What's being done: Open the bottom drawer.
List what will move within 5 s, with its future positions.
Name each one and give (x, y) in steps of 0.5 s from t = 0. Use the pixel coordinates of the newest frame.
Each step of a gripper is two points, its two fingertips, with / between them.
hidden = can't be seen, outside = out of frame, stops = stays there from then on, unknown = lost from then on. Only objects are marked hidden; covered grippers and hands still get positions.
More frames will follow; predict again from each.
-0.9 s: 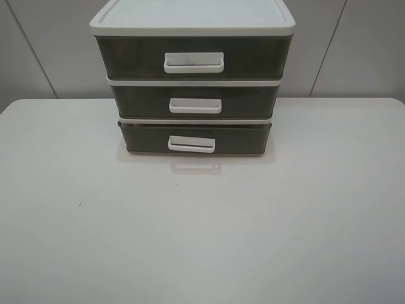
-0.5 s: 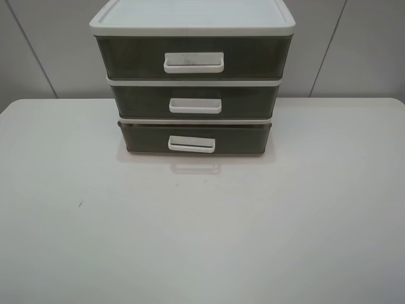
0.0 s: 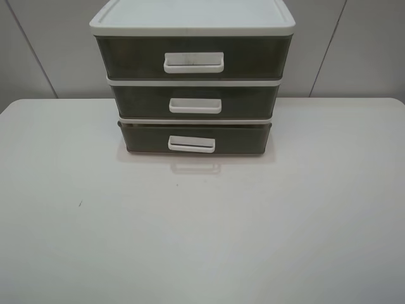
black robot gripper: outside (301, 100)/(358, 67) (231, 131)/(268, 86) (212, 180)/(221, 120) (212, 187)/(208, 128) (211, 189)/(204, 131) (211, 190)/(207, 133) (211, 188)/(213, 131) (205, 188)/(209, 129) (200, 186)/(204, 132) (201, 162)/(202, 143)

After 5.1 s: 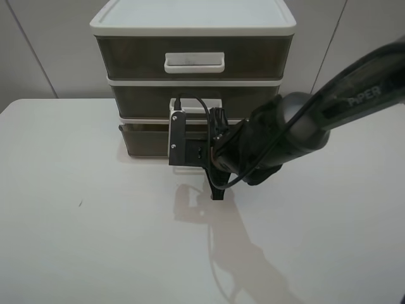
translucent brown drawer with white handle: (196, 140) (193, 144) (192, 152) (191, 158) (190, 162) stops
black robot gripper: (202, 154)/(202, 147) (198, 161)/(198, 154) (197, 175)/(197, 167) (197, 188)/(197, 180) (190, 209)/(191, 185) (177, 227)/(198, 158) (244, 155)/(299, 100) outside outside outside outside

